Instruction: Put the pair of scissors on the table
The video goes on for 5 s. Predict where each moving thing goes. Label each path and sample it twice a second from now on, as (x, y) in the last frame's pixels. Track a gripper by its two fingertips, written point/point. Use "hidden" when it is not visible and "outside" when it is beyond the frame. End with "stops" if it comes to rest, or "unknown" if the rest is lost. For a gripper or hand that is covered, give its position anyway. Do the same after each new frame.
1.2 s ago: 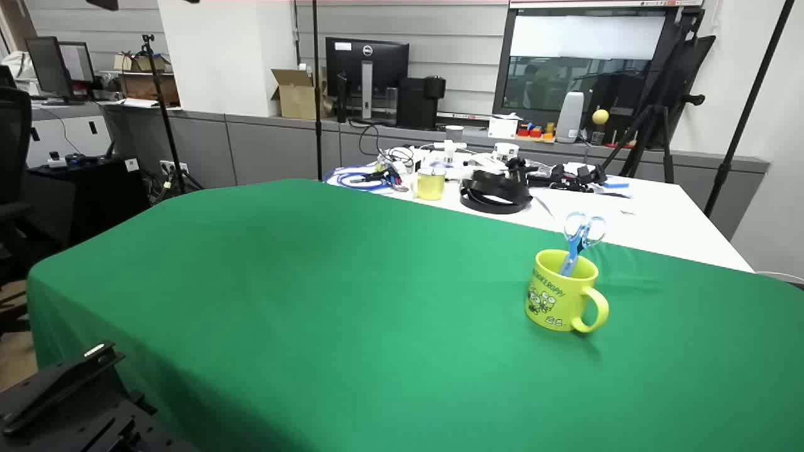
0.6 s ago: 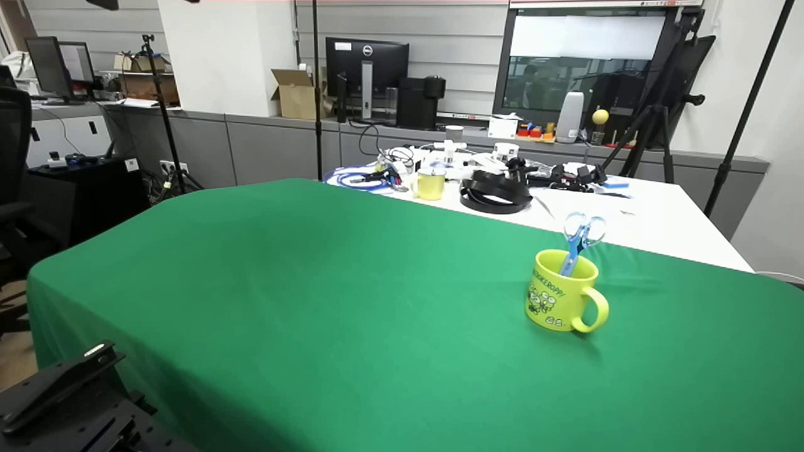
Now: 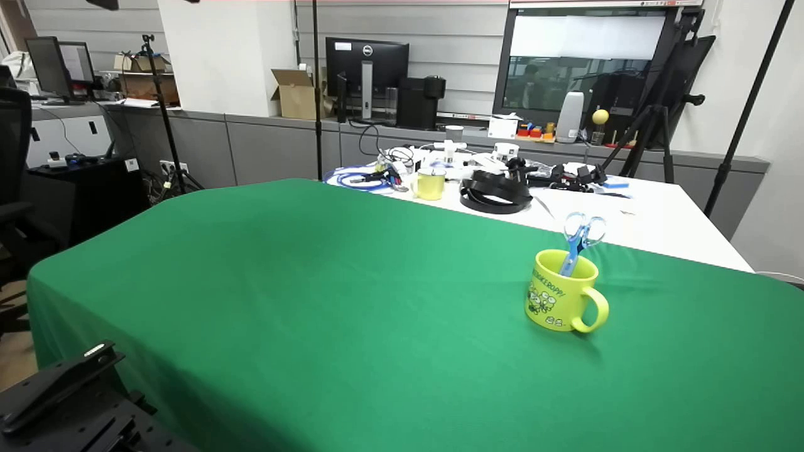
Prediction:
gripper: outside/(106, 3) (283, 7)/(207, 14) (425, 30)/(356, 33) (529, 31)/(466, 37) (597, 45)/(541, 49) (659, 73)/(613, 72) (657, 87)/(619, 84) (657, 86)/(619, 83) (606, 116)/(594, 114) (590, 165)/(591, 166) (630, 186)/(623, 195)

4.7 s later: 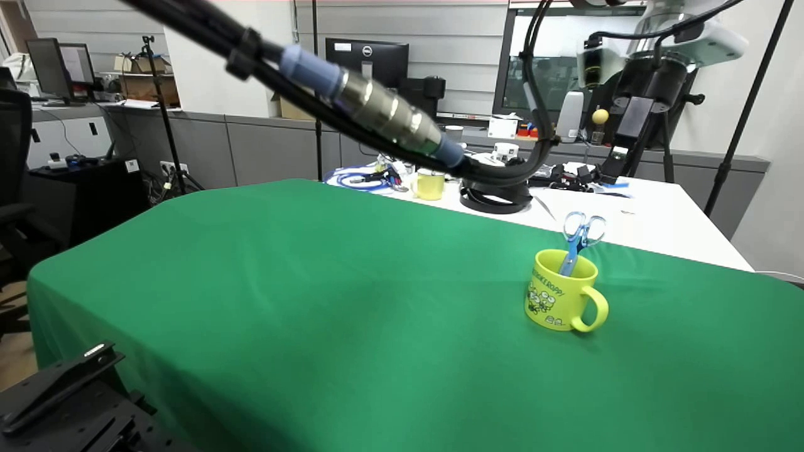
blue scissors: (575, 252) (575, 252) (575, 252) (575, 252) (575, 252) (575, 252) (565, 242) (550, 191) (520, 167) (491, 196) (481, 242)
gripper: (609, 178)/(607, 183) (633, 193)/(623, 201) (614, 205)/(605, 210) (609, 212)/(599, 216) (603, 220)/(593, 223) (590, 231)/(586, 232) (579, 224)/(578, 224) (565, 169)/(564, 170) (539, 124)/(537, 126) (500, 163)/(498, 165) (489, 221)/(487, 223)

